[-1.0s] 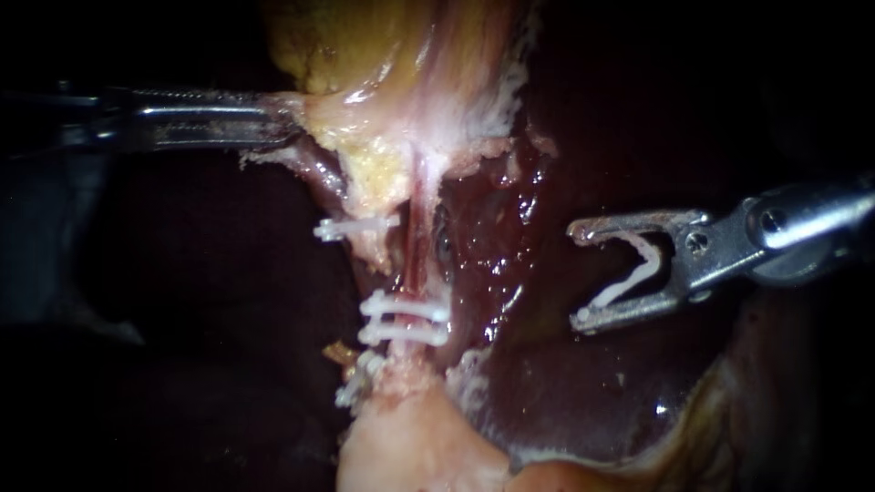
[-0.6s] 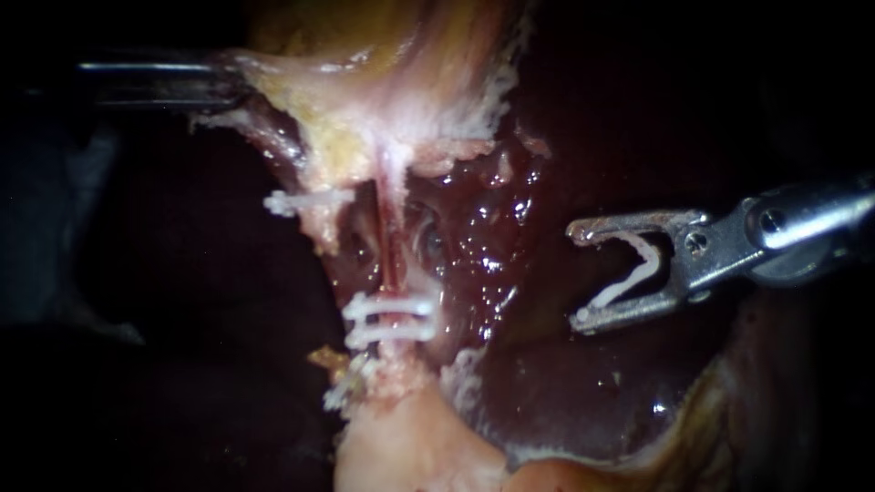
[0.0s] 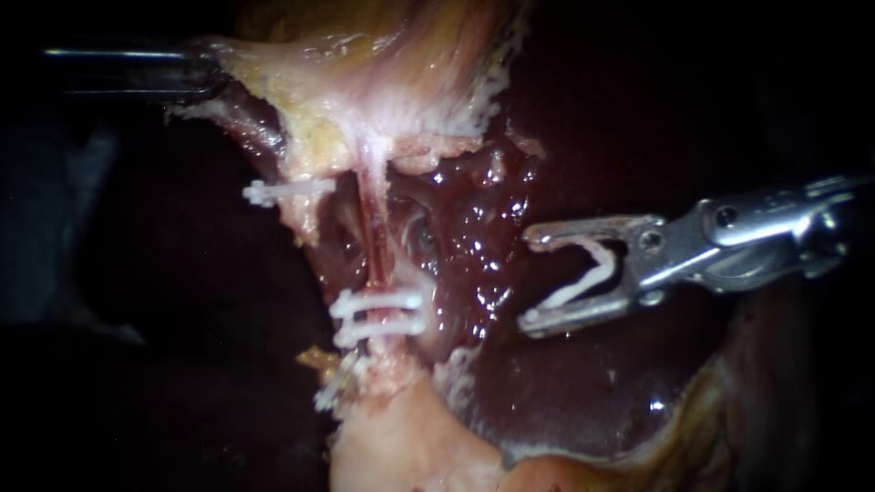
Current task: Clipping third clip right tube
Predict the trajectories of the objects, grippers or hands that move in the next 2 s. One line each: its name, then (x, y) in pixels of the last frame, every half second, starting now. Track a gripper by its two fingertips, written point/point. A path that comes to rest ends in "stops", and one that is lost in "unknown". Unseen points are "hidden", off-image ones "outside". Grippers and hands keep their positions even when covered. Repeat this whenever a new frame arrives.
white surgical clip: (580, 273) (458, 246) (406, 230) (380, 239) (373, 244)
right gripper: (525, 235)/(521, 325) (412, 209)/(395, 290) (366, 193)/(340, 272) (335, 210)/(314, 282) (314, 218)/(303, 291)

